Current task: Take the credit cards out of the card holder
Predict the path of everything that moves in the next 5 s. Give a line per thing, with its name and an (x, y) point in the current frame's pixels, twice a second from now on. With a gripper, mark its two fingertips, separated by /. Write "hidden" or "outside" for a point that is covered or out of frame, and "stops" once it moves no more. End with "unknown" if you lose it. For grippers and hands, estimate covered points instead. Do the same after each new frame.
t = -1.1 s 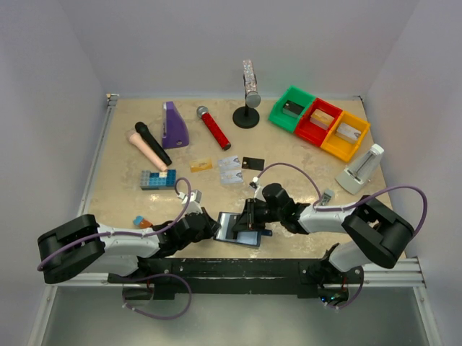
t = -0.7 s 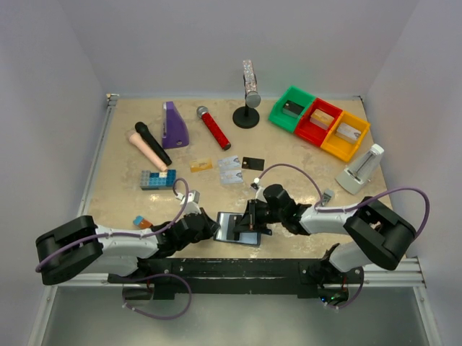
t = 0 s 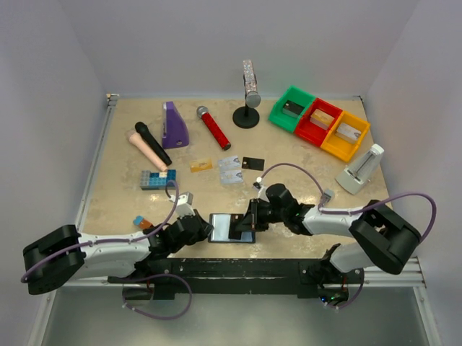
black credit card: (236, 226) (242, 223) (248, 221) (254, 241) (252, 247) (249, 244) (237, 221) (223, 201) (224, 200) (233, 196) (258, 181)
robot's left gripper: (211, 227)/(211, 227) (204, 229)/(213, 227) (212, 207)/(222, 211) (234, 225)/(236, 235) (240, 232)/(241, 238) (243, 238)/(243, 238) (221, 217)/(221, 217) (210, 202)/(210, 202) (212, 201)/(212, 201) (212, 201)/(212, 201) (183, 196)/(193, 193)
robot's right gripper: (236, 230)/(236, 230) (243, 226)/(243, 226) (251, 229)/(251, 229) (257, 245)/(257, 245) (255, 250)/(255, 250) (254, 251)/(254, 250) (256, 224)/(262, 215) (242, 211)/(248, 208) (236, 205)/(239, 203) (235, 203)/(235, 203) (265, 179)/(265, 179)

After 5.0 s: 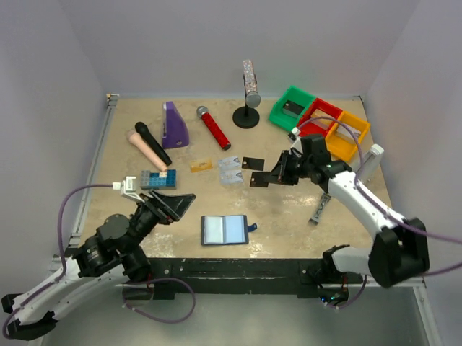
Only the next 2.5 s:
robot's left gripper: (184, 198)/(194, 194) (182, 209)/(198, 207) (188, 211)/(205, 211) (190, 212)/(208, 211) (191, 212)/(209, 212) (178, 217)/(199, 211)
robot's right gripper: (265, 180)/(265, 180) (260, 172)/(260, 172) (258, 173)/(258, 173) (260, 176)/(261, 177) (262, 173)/(270, 176) (256, 191)/(267, 189)

